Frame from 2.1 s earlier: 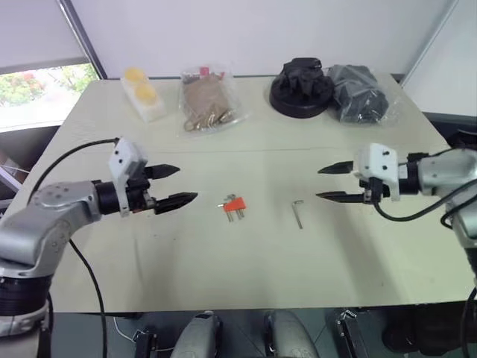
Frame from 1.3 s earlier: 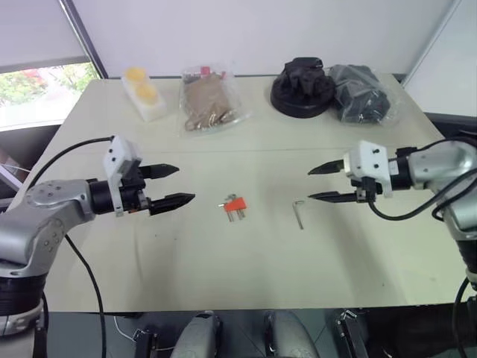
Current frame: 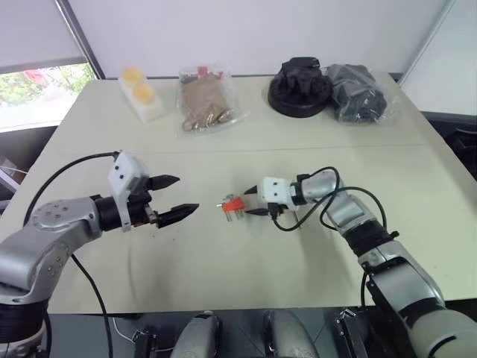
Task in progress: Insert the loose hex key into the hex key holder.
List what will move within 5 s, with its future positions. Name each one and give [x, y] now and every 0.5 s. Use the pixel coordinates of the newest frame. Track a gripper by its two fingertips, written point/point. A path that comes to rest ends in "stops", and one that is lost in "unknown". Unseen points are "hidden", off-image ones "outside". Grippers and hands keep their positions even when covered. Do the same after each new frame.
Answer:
orange hex key holder: [234, 206] [230, 207] [230, 207] [227, 205] [233, 156] [234, 129] [229, 134] [228, 139] [227, 145] [224, 149] [233, 156]
left gripper: [180, 179]/[199, 205] [179, 182]/[198, 207] [183, 183]/[202, 209] [182, 180]/[202, 206] [192, 147]/[212, 169] [210, 123]/[229, 144] [222, 124]/[239, 145] [231, 132]/[241, 144] [233, 140]/[237, 144] [229, 147]/[233, 150] [238, 155]/[242, 158]
right gripper: [243, 193]/[244, 212] [236, 197]/[237, 216] [234, 197]/[236, 214] [231, 195]/[233, 210] [240, 147]/[241, 162] [243, 119]/[242, 134] [238, 124]/[238, 138] [238, 128]/[237, 143] [249, 133]/[245, 155] [278, 150]/[265, 181] [305, 197]/[284, 217]

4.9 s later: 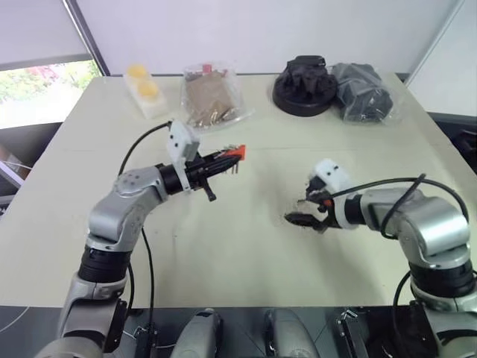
orange hex key holder: [233, 156] [234, 157] [233, 157] [232, 155] [234, 150] [238, 144] [241, 142] stops
silver hex key: [299, 213] [297, 212] [297, 212] hidden [278, 154] [267, 86] [255, 104] [250, 111] [249, 99] [244, 101] [242, 103]
left gripper: [238, 154]/[241, 157] [239, 156]/[243, 159] [239, 155]/[242, 158] [237, 154]/[240, 157] [238, 149]/[242, 152] [241, 142]/[245, 145] [245, 140]/[249, 143] [247, 139]/[250, 142] stops
right gripper: [306, 196]/[284, 217] [304, 201]/[283, 217] [297, 203]/[278, 218] [289, 203]/[282, 208] [277, 146]/[274, 149] [267, 76]/[263, 79] [254, 94]/[250, 97] [249, 103]/[244, 106] [248, 89]/[244, 92] [244, 91]/[239, 94] [241, 93]/[237, 96]

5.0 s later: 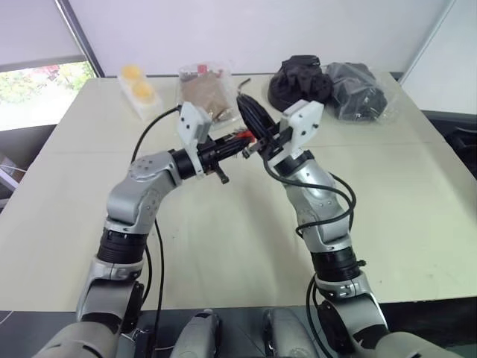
orange hex key holder: [243, 139] [244, 139] [245, 139] [245, 136] [245, 136] [247, 137] [248, 138] [250, 140] [243, 128] [281, 172] [287, 208]
silver hex key: [242, 103] [247, 104] [248, 103] [249, 100] [250, 100] [254, 105] [258, 110] [262, 115] [251, 128] [288, 172] [292, 208]
left gripper: [248, 137]/[252, 139] [249, 137]/[253, 139] [250, 136]/[253, 139] [250, 134]/[253, 136] [250, 133]/[253, 136] [251, 135]/[255, 137] [253, 136]/[256, 138] [255, 138]/[259, 140] [248, 127]/[252, 129] [284, 169]/[288, 171] [279, 200]/[283, 203]
right gripper: [241, 93]/[237, 96] [246, 95]/[241, 98] [247, 93]/[243, 96] [248, 90]/[243, 93] [248, 90]/[244, 93] [253, 95]/[248, 98] [257, 100]/[252, 104] [262, 105]/[256, 109] [296, 136]/[274, 151] [338, 154]/[314, 169] [343, 156]/[318, 169]

